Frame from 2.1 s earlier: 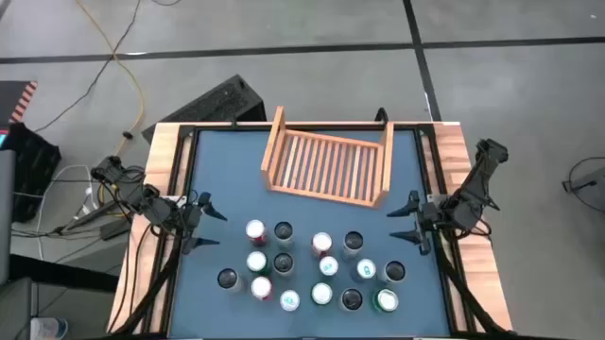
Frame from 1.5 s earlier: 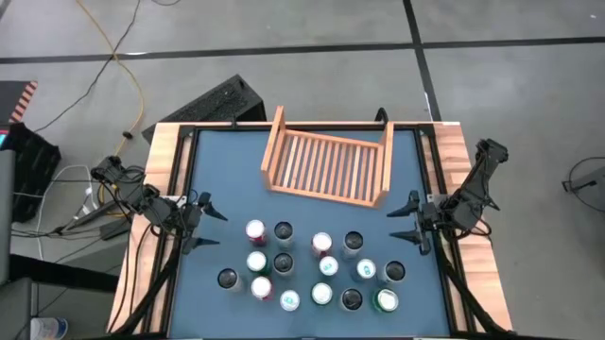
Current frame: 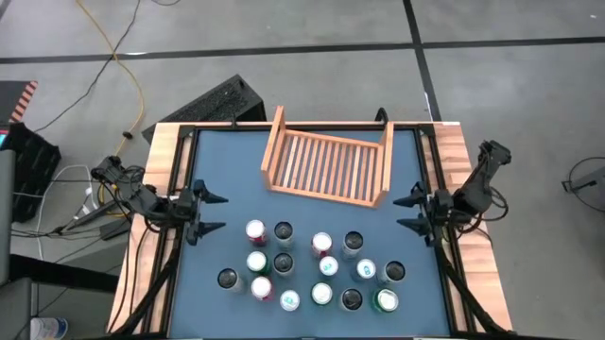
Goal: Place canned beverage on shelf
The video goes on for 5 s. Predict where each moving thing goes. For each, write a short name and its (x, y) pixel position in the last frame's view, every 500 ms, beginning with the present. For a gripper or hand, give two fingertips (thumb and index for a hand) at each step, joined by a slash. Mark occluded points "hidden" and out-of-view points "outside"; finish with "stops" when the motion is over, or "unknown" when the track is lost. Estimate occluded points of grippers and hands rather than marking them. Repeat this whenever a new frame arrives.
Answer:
robot's left gripper: (228, 201)/(225, 224) (219, 197)/(214, 222) (211, 192)/(205, 218) (209, 189)/(203, 215) (215, 209)/(203, 235) (204, 197)/(190, 223) (202, 172)/(196, 196) (203, 170)/(198, 193) (205, 172)/(203, 195) stops
robot's right gripper: (398, 218)/(394, 200) (398, 191)/(398, 177) (409, 159)/(415, 143) (378, 183)/(386, 163) (364, 201)/(370, 179) (357, 210)/(363, 191) (354, 215)/(360, 195) (353, 227)/(357, 206) (351, 242)/(356, 221) (349, 250)/(355, 229) (351, 252)/(357, 232)

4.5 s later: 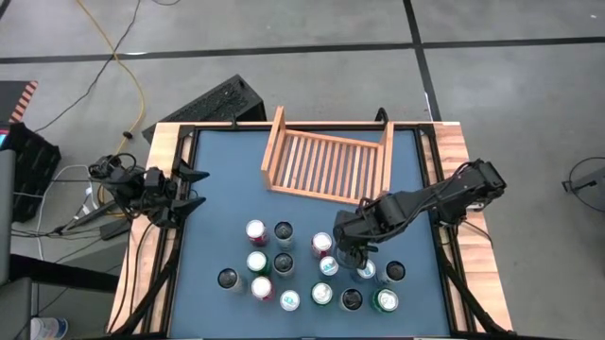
silver can with black top: (347, 249) (345, 248) (344, 247) (342, 246) (343, 239) (343, 207) (328, 153) (311, 134) (303, 135) (300, 137) (297, 137)
human hand: outside outside outside outside outside outside outside (338, 338)/(343, 331) (333, 338)/(336, 322) (327, 338)/(329, 315) (323, 336)/(326, 313)
robot's right gripper: (349, 250)/(355, 229) (351, 252)/(357, 232) (347, 250)/(354, 230) (348, 247)/(354, 232) (353, 241)/(358, 226) (344, 209)/(347, 194) (328, 152)/(331, 138) (313, 136)/(316, 123) (305, 135)/(307, 122) (299, 138)/(300, 125) (298, 137)/(299, 124)

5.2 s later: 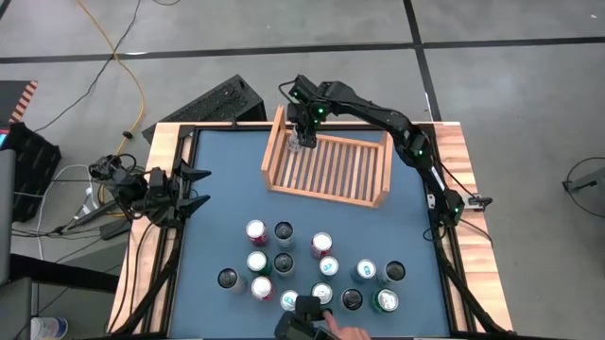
human hand: (323, 336)/(326, 313) (324, 335)/(327, 309) (326, 335)/(331, 305) (329, 335)/(335, 306) (329, 335)/(337, 309) (331, 336)/(340, 312) (345, 338)/(354, 327) outside outside outside (341, 338)/(350, 327)
robot's right gripper: (297, 137)/(299, 124) (296, 137)/(298, 121) (297, 132)/(301, 116) (301, 128)/(306, 112) (298, 128)/(306, 113) (298, 122)/(308, 110) (301, 128)/(310, 114) (344, 126)/(356, 111) (314, 124)/(325, 110) (303, 133)/(312, 121) (301, 128)/(312, 116)

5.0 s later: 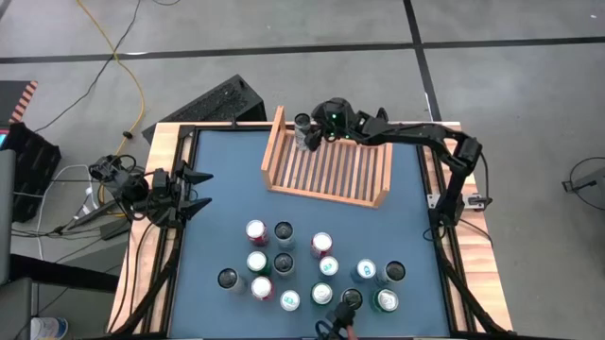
human hand: (341, 338)/(350, 327) (341, 338)/(349, 327) (340, 338)/(349, 327) outside (333, 338)/(340, 331) (330, 336)/(336, 326) (327, 336)/(332, 326) (323, 336)/(327, 326) (320, 335)/(323, 323) (319, 333)/(323, 319) outside
robot's right gripper: (301, 128)/(312, 116) (302, 127)/(312, 115) (301, 130)/(311, 118) (299, 134)/(309, 122) (296, 137)/(306, 125) (293, 130)/(304, 120) (291, 134)/(300, 124) (289, 134)/(297, 126) (287, 132)/(293, 123) stops

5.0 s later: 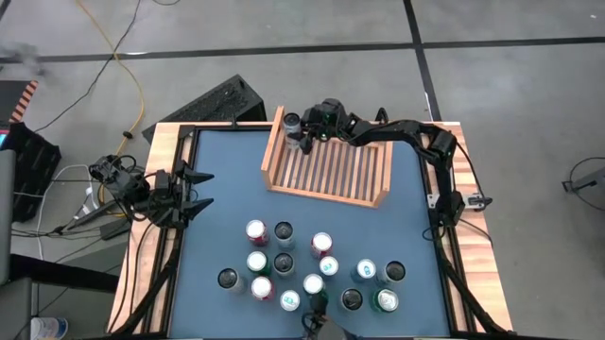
green soda can: (315, 289) (311, 281) (308, 273) stops
robot's right gripper: (288, 134)/(292, 124) (289, 136)/(292, 125) (290, 131)/(294, 121) (290, 132)/(293, 122) (291, 131)/(294, 122) (287, 132)/(291, 123) (286, 134)/(289, 124) (286, 134)/(290, 122) (287, 137)/(291, 123) (290, 139)/(295, 124) (303, 145)/(307, 133)

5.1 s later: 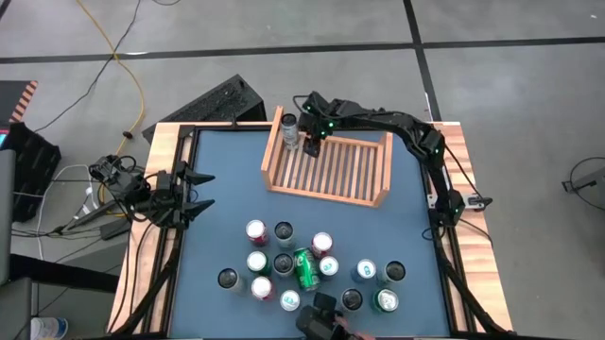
robot's right gripper: (303, 145)/(306, 135) (300, 137)/(300, 137) (298, 138)/(298, 138) (298, 142)/(298, 142) (298, 143)/(298, 143) (296, 144)/(296, 144) (295, 141)/(296, 141) (295, 139)/(295, 139) (297, 140)/(297, 140) (303, 161)/(304, 154) (291, 217)/(283, 198)

